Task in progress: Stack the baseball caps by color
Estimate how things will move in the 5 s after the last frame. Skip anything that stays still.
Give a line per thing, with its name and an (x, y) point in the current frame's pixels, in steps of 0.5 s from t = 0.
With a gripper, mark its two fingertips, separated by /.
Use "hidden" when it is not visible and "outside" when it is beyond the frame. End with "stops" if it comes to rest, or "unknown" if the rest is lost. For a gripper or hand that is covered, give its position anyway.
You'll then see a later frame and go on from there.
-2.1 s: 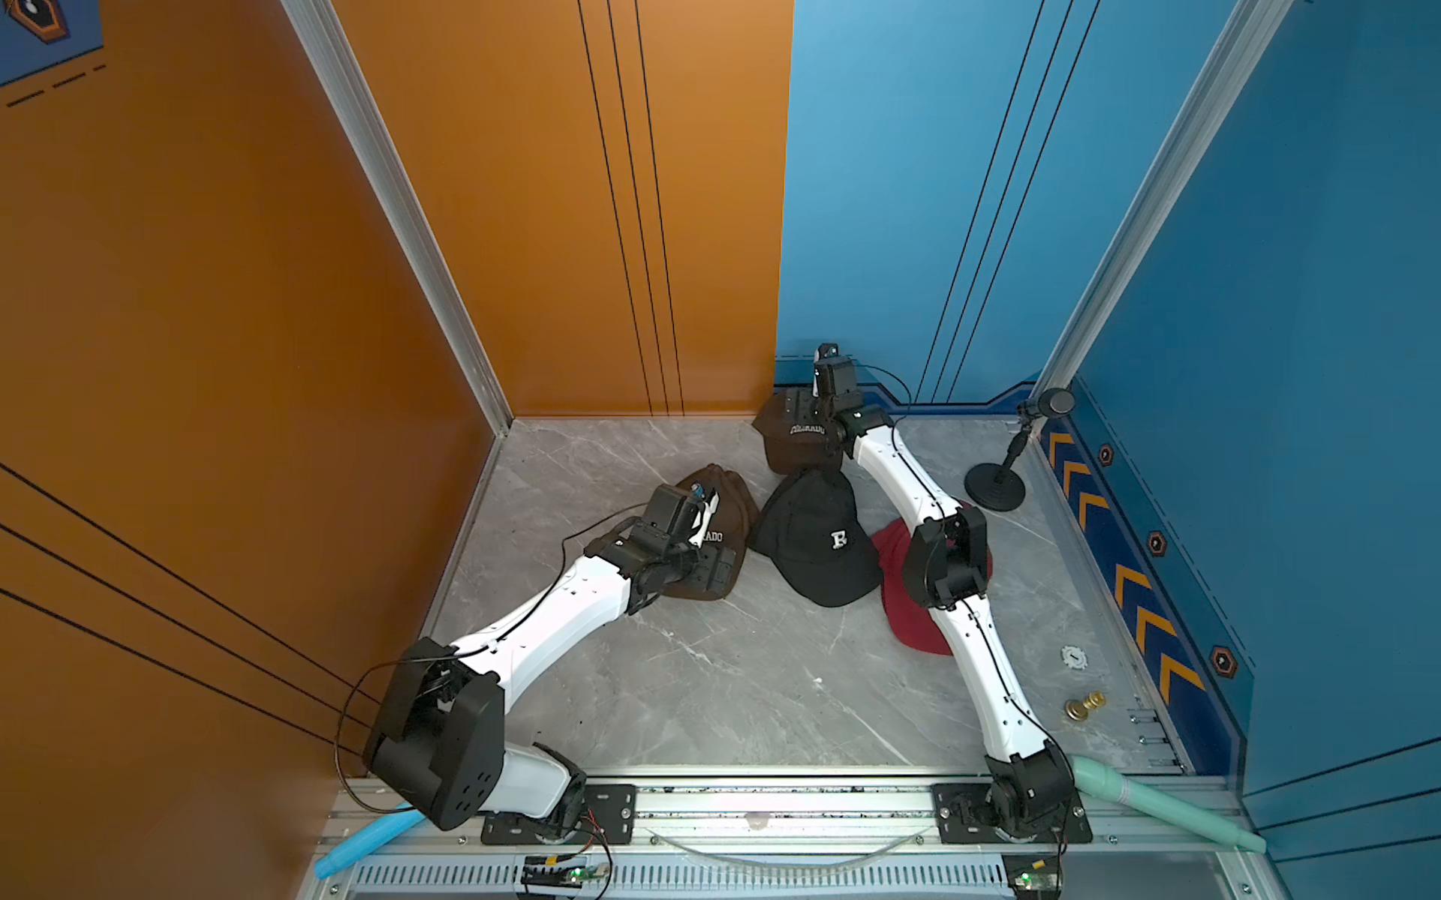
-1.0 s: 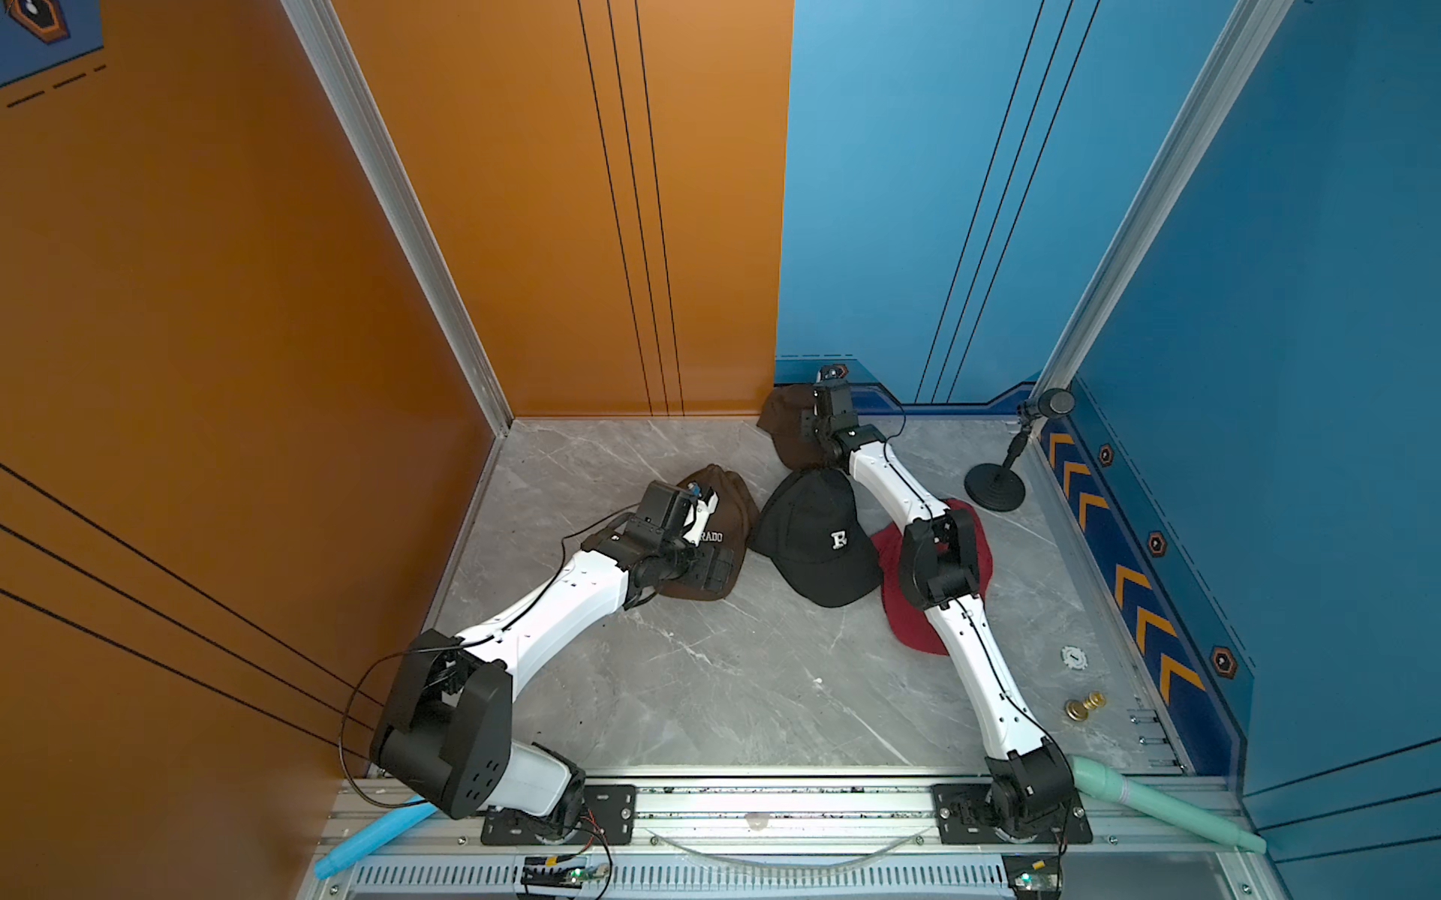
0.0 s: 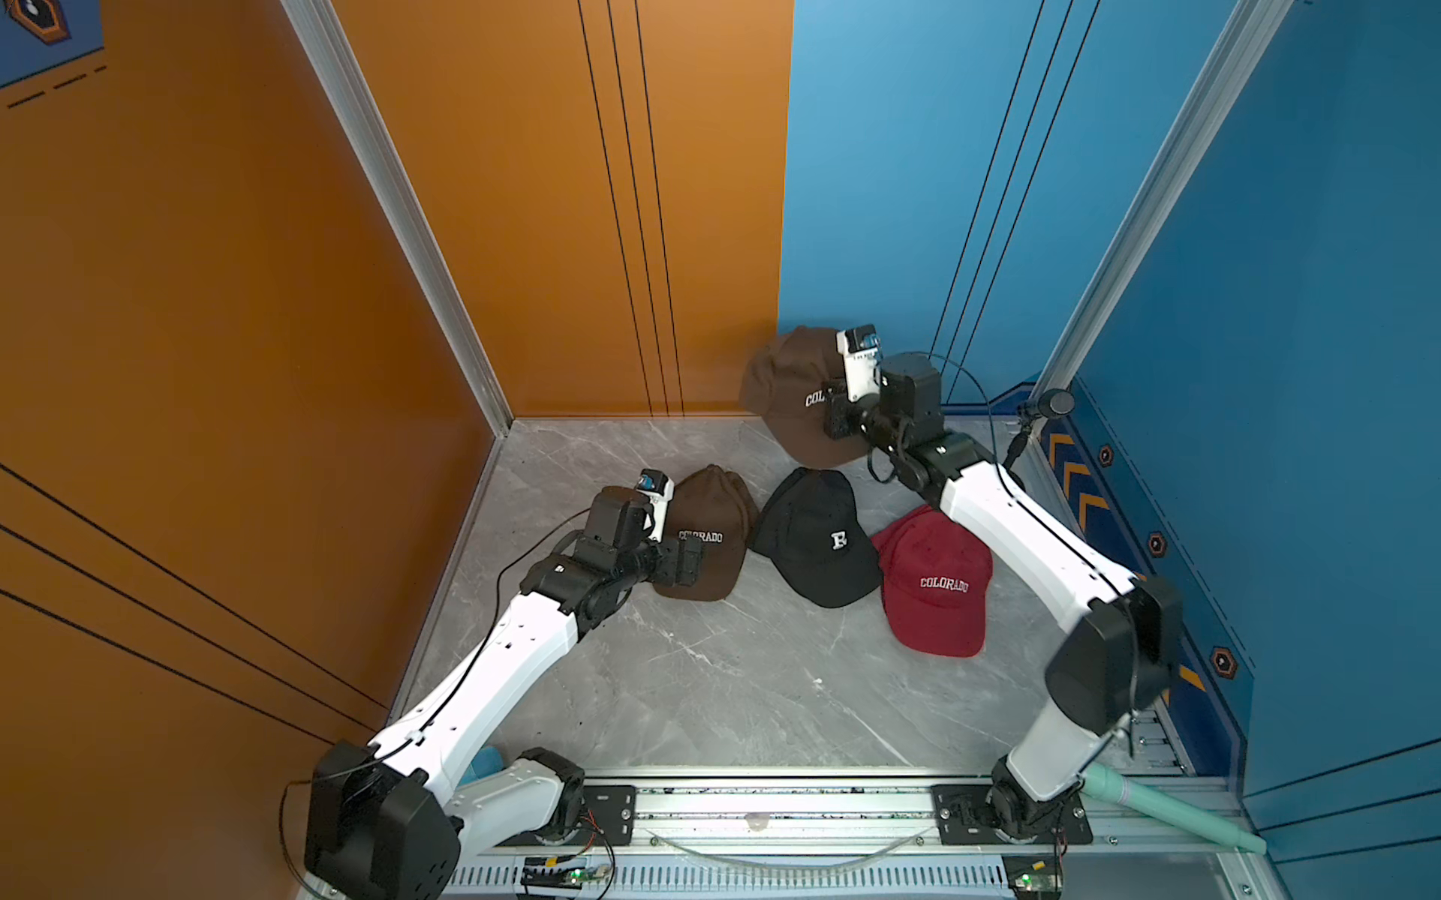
brown Colorado baseball cap: (804, 396) (784, 562) (772, 688) (772, 688) (772, 688) (780, 688) (789, 688) (793, 684) (795, 670) (781, 637) (699, 536)
left gripper: (691, 578)/(698, 542) (670, 592)/(677, 553) (673, 617)/(680, 578) (699, 633)/(704, 604) (725, 650)/(727, 630) (738, 642)/(740, 629) (739, 640)/(741, 629) (737, 639)/(739, 627) (728, 629)/(729, 612) (676, 602)/(673, 560) (631, 622)/(625, 571)
right gripper: (822, 407)/(824, 421) (803, 552)/(800, 563) (786, 673)/(783, 684) (788, 670)/(787, 683) (790, 668)/(790, 682) (776, 670)/(783, 682) (762, 672)/(773, 682) (754, 674)/(768, 683) (766, 655)/(779, 667) (759, 616)/(768, 630) (683, 503)/(681, 516)

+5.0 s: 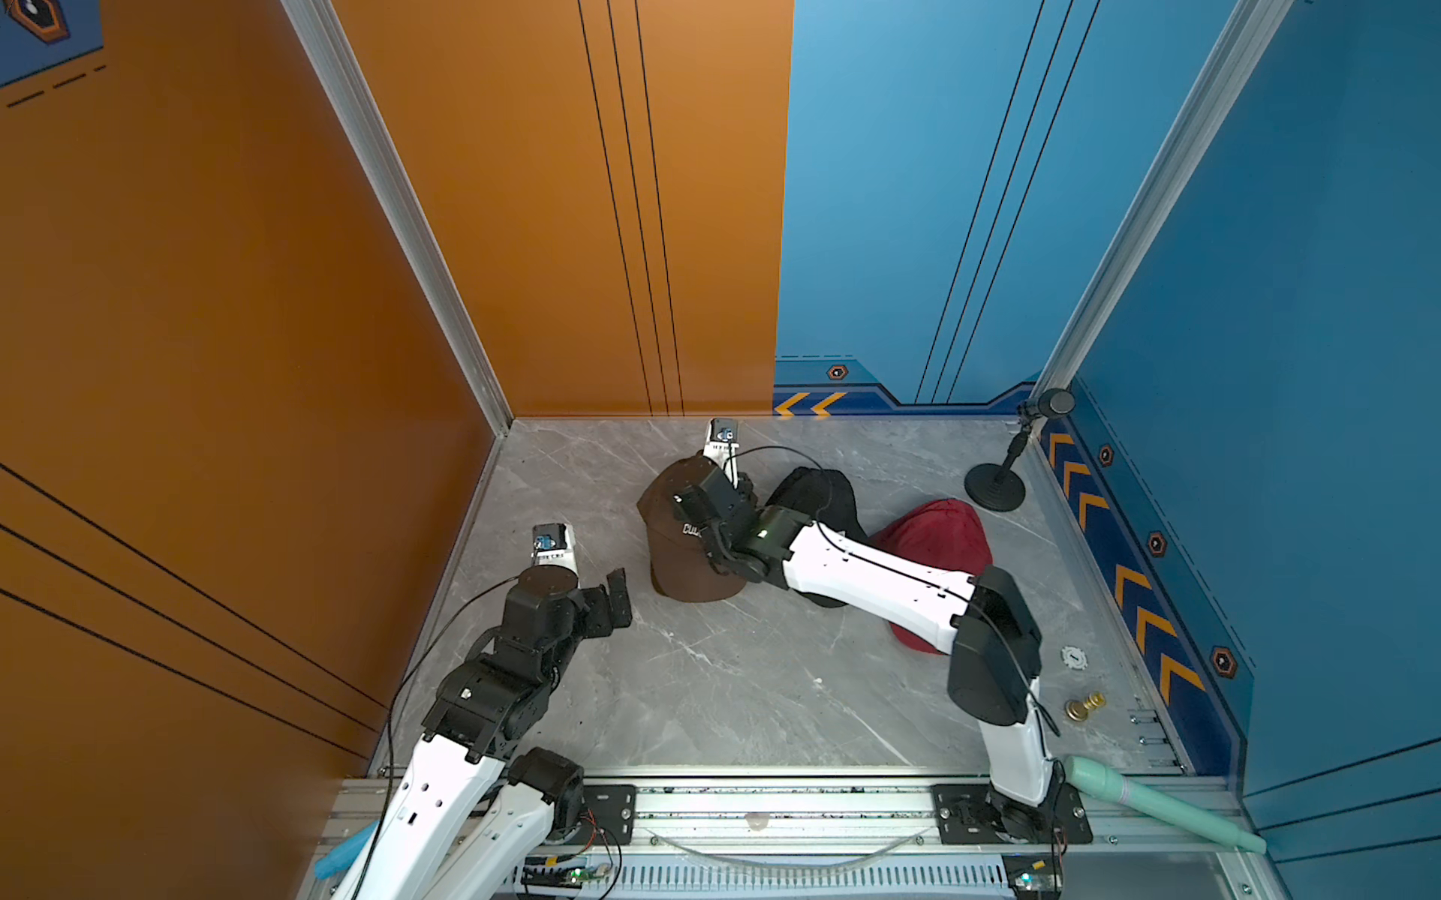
red Colorado baseball cap: (934, 576) (934, 576) (934, 576) (934, 576) (934, 576) (934, 576) (934, 576) (932, 570) (929, 561) (912, 535) (910, 535)
left gripper: (628, 623)/(622, 571) (637, 621)/(633, 574) (644, 617)/(639, 571) (647, 613)/(643, 568) (652, 612)/(648, 567) (648, 605)/(625, 574) (623, 587)/(550, 591) (612, 574)/(526, 589) (609, 563)/(528, 577) (618, 544)/(539, 555) (630, 540)/(553, 547)
right gripper: (678, 495)/(676, 508) (630, 497)/(628, 511) (647, 478)/(642, 491) (661, 462)/(654, 474) (698, 444)/(694, 468) (797, 461)/(819, 495) (914, 551)/(985, 568) (953, 574)/(1037, 581) (954, 563)/(1032, 566) (941, 540)/(1013, 547) (939, 540)/(1011, 547)

